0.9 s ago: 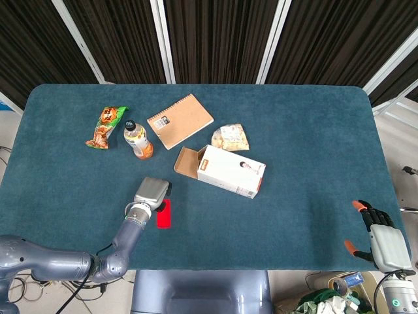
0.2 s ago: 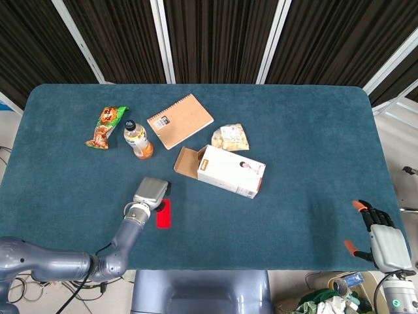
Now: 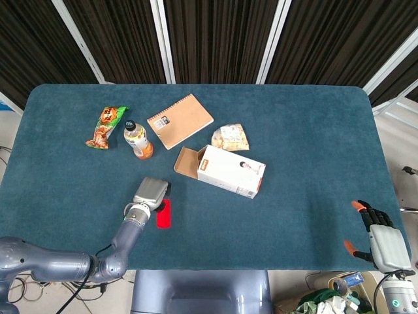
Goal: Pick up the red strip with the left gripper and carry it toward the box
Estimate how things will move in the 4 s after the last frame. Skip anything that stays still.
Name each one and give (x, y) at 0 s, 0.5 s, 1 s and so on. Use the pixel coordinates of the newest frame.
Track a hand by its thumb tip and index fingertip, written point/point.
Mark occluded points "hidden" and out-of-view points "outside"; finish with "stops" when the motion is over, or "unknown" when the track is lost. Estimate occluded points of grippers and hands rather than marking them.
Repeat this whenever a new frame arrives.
red strip: (164, 214) (164, 214) (164, 214) (164, 214) (164, 214) (164, 214) (170, 211) (182, 189) (189, 173)
left robot hand: (163, 204)/(167, 195) (163, 205)/(166, 198) (163, 206)/(165, 199) (163, 206)/(165, 201) (164, 206)/(166, 201) (165, 205)/(167, 201) (170, 202)/(172, 199) (177, 186)/(179, 183) (184, 172)/(187, 168)

